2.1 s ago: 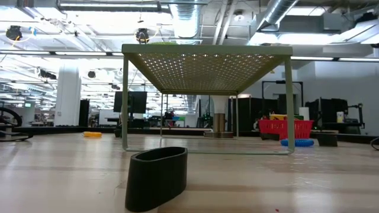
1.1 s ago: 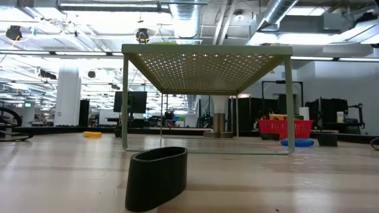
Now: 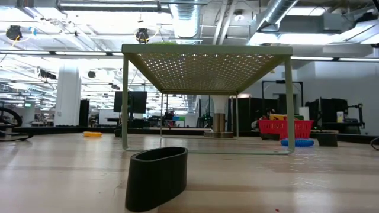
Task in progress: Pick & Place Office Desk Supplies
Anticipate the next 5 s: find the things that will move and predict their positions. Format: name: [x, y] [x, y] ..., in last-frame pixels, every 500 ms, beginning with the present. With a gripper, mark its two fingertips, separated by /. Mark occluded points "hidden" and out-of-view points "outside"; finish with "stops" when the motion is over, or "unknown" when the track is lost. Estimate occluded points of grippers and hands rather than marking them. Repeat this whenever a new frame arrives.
yellow crayon box: hidden hidden hidden [256, 0] [294, 53] [278, 79] [283, 91] [288, 103] [291, 109] [291, 112] [291, 112]
robot's left gripper: outside outside outside outside outside [119, 6]/outside [120, 6]/outside [118, 3]/outside [118, 4]/outside [120, 2]/outside outside
robot's right gripper: outside outside outside outside [294, 49]/[293, 53] [280, 77]/[279, 79] [278, 84]/[278, 85] [295, 102]/[293, 104] [291, 106]/[290, 107] [292, 108]/[291, 109] [292, 110]/[291, 110]

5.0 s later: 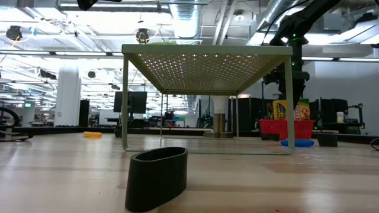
black plastic holder: [269, 137] [269, 137] [269, 137] [269, 137] [269, 137] [269, 137] [269, 137] [269, 137] [269, 137] [269, 136] [270, 128]
robot's right gripper: [292, 110]/[291, 110] [292, 110]/[289, 110] [293, 95]/[294, 96] [292, 64]/[303, 68] [294, 40]/[307, 49] [274, 52]/[284, 59] [278, 85]/[288, 87] [279, 108]/[288, 109] [280, 118]/[286, 120] [275, 133]/[281, 134] [274, 137]/[275, 137]

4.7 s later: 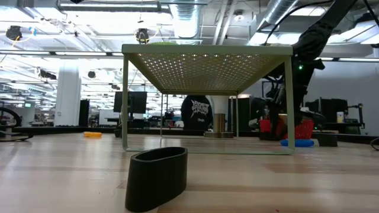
black plastic holder: [269, 136] [271, 122] [293, 77] [344, 29] hidden hidden hidden hidden hidden hidden hidden
robot's right gripper: [273, 139]/[279, 140] [276, 128]/[276, 128] [296, 82]/[296, 82] outside outside outside outside [355, 86]/outside outside outside [349, 127]/[350, 127]

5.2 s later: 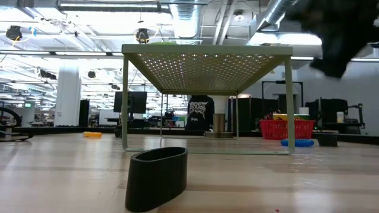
black plastic holder: [327, 67] [357, 2] hidden hidden hidden hidden hidden hidden hidden hidden hidden
black plastic holder: [327, 140] [327, 140] [327, 140] [327, 140] [327, 140] [327, 140] [327, 140] [327, 140] [319, 127] [295, 56] [343, 44]
robot's right gripper: [329, 81]/[330, 81] outside outside outside outside [334, 111]/[340, 109] [326, 124]/[338, 125] [333, 142]/[345, 143] [325, 134]/[326, 134] [287, 63]/[287, 63] [356, 48]/[356, 48]

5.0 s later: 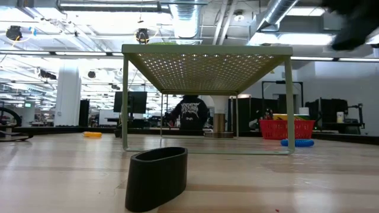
black plastic holder: [118, 134] [118, 134] [118, 134] [118, 134] [118, 134] [118, 134] [118, 134] [118, 134] [118, 134] [117, 132] [114, 116]
robot's left gripper: outside outside outside outside [82, 23]/[86, 4] [133, 30]/[143, 19] [106, 78]/[107, 76] [109, 109]/[101, 108] [126, 123]/[118, 124] [118, 137]/[116, 137] [109, 120]/[109, 120]
robot's right gripper: [344, 52]/[344, 52] outside outside outside outside [369, 20]/outside [370, 18]/outside [370, 23]/outside [372, 23]/outside outside [372, 20]/outside

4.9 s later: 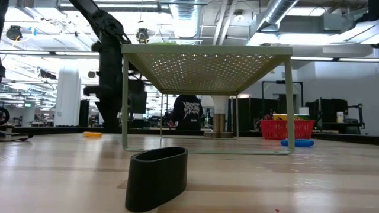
black plastic holder: [111, 126] [125, 76] [139, 26] [161, 9] [168, 5] [169, 4] [169, 3] [167, 1] [147, 3] [81, 7] [49, 21]
robot's left gripper: [110, 127]/[110, 127] [105, 84]/[105, 84] outside outside outside outside outside outside outside outside [41, 21]/outside
robot's right gripper: [376, 21]/outside [359, 18]/outside outside outside outside outside outside outside outside outside outside

